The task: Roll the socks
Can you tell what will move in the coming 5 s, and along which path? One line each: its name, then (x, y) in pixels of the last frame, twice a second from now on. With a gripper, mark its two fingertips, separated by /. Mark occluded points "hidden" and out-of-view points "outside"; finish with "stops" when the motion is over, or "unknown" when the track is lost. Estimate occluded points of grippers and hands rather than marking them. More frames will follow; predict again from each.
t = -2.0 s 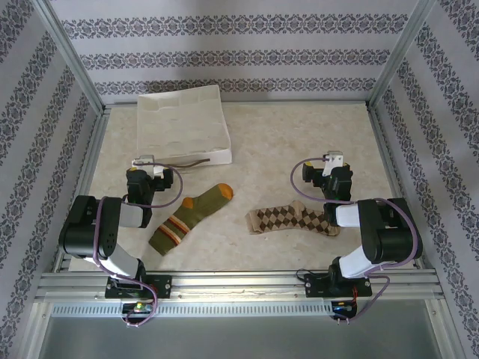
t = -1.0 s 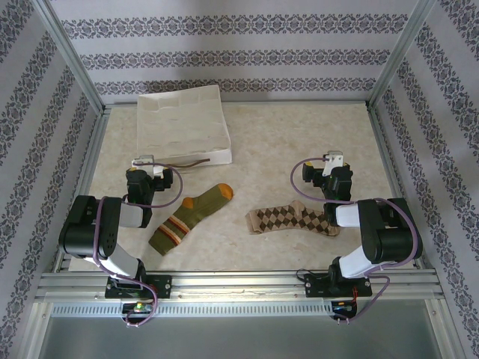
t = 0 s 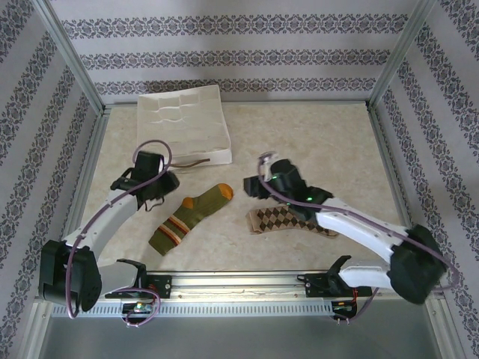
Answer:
green sock with orange toe: (192, 217) (192, 217) (216, 209) (220, 206) (220, 206) (220, 205) (222, 202) (224, 199) (226, 195) stops
robot's left gripper: (167, 185)/(174, 181) (175, 219)/(179, 216) (203, 223)/(207, 220) (201, 201)/(205, 197) (184, 220)/(188, 216) (183, 220)/(187, 216) (183, 220)/(187, 215) (190, 221)/(194, 216) (198, 222)/(202, 216) (207, 219)/(212, 212) (200, 221)/(207, 211)
robot's right gripper: (246, 180)/(260, 177) (208, 196)/(211, 196) (227, 180)/(230, 180) (215, 197)/(225, 188) (203, 250)/(207, 236) (204, 241)/(205, 239) (208, 233)/(208, 233) (211, 229)/(211, 229) (216, 224)/(216, 224) stops

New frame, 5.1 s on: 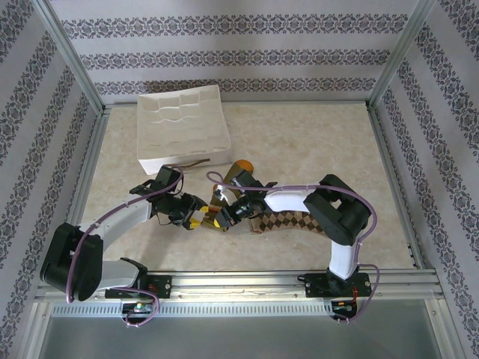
robot's left gripper: (200, 222)/(207, 211) (210, 218)/(211, 216) (212, 216)/(212, 216) (212, 216)/(212, 216) (209, 215)/(212, 210) (202, 224)/(208, 215) (211, 217)/(211, 216) (206, 222)/(206, 222) (203, 221)/(203, 221) (202, 220)/(203, 218) (195, 217)/(201, 204)
robot's right gripper: (217, 224)/(217, 224) (217, 224)/(217, 223) (219, 221)/(227, 214) (219, 228)/(227, 219) (223, 221)/(224, 220) (222, 220)/(222, 220) (221, 220)/(222, 220) (220, 231)/(225, 218) (213, 232)/(214, 220) stops

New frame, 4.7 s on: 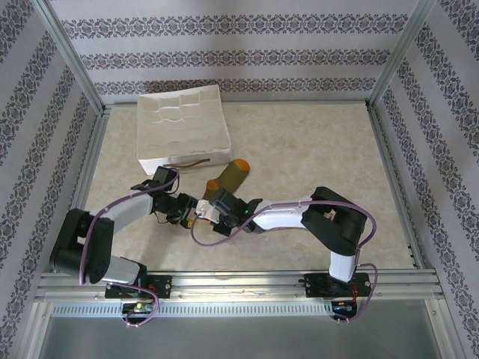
robot's left gripper: (197, 222)/(202, 211) (195, 216)/(201, 205) (200, 214)/(205, 205) (203, 216)/(208, 209) (205, 214)/(205, 214) (202, 217)/(202, 217) (202, 216)/(202, 215) (193, 214)/(200, 200) (200, 211)/(204, 200) (207, 207)/(207, 207) (202, 216)/(202, 216)
robot's right gripper: (213, 220)/(213, 220) (213, 218)/(213, 218) (215, 216)/(215, 216) (215, 215)/(215, 215) (219, 216)/(224, 212) (212, 228)/(214, 215) (211, 217)/(211, 217) (211, 213)/(211, 213) (214, 209)/(214, 209) (215, 210)/(215, 209) (210, 228)/(213, 215)

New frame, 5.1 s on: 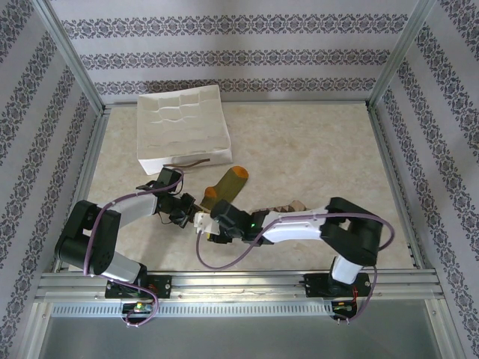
robot's left gripper: (202, 217)/(202, 217) (201, 216)/(201, 216) (189, 215)/(198, 198) (198, 214)/(204, 200) (208, 207)/(209, 205) (202, 218)/(202, 218) (200, 222)/(200, 222) (193, 224)/(201, 210) (193, 214)/(200, 198) (201, 217)/(207, 203) (207, 211)/(207, 211)
robot's right gripper: (209, 231)/(212, 218) (208, 217)/(209, 217) (210, 212)/(210, 212) (212, 208)/(212, 208) (215, 209)/(215, 209) (217, 228)/(221, 218) (208, 234)/(209, 220) (209, 223)/(209, 223) (212, 217)/(212, 217) (214, 214)/(214, 214) (215, 215)/(216, 214)

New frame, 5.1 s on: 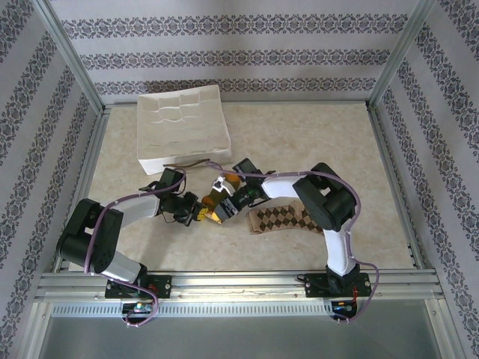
green sock with orange toe: (219, 197) (217, 198) (214, 200) (212, 198) (214, 195) (216, 194) (218, 195) (215, 203) (210, 205) (212, 202) (215, 200)
robot's left gripper: (206, 214)/(206, 214) (200, 222)/(200, 221) (199, 220)/(199, 219) (186, 219)/(195, 199) (190, 218)/(196, 202) (198, 216)/(204, 204) (206, 209)/(208, 206) (199, 221)/(200, 219) (198, 222)/(199, 220) (191, 223)/(202, 207) (192, 212)/(201, 197)
robot's right gripper: (214, 217)/(217, 214) (212, 238)/(215, 221) (207, 223)/(207, 220) (208, 218)/(208, 218) (209, 212)/(209, 212) (213, 209)/(213, 209) (215, 209)/(215, 209) (216, 228)/(221, 216) (204, 230)/(206, 216) (210, 221)/(210, 220) (215, 215)/(215, 215)

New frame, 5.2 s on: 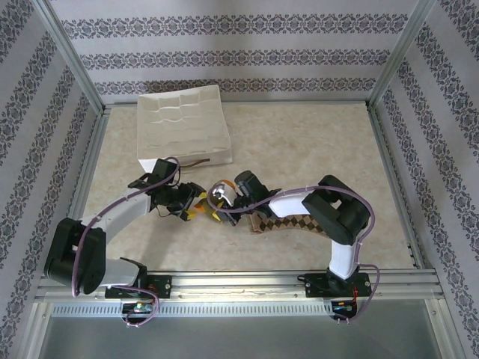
green sock with orange toe: (216, 200) (220, 201) (217, 204) (209, 210) (203, 207) (198, 204) (202, 203) (205, 203) (203, 208) (200, 211) (197, 208)
robot's left gripper: (196, 212)/(205, 197) (206, 216)/(213, 204) (208, 214)/(209, 213) (200, 224)/(201, 222) (198, 223)/(200, 221) (185, 212)/(194, 194) (186, 215)/(193, 199) (194, 215)/(201, 202) (196, 212)/(197, 211) (194, 218)/(195, 217) (188, 218)/(194, 209)
robot's right gripper: (216, 214)/(216, 214) (219, 212)/(219, 212) (219, 216)/(222, 212) (211, 238)/(215, 223) (206, 225)/(207, 223) (204, 219)/(204, 219) (204, 213)/(204, 213) (206, 210)/(206, 210) (215, 225)/(221, 214) (203, 231)/(205, 215) (200, 217)/(200, 217)

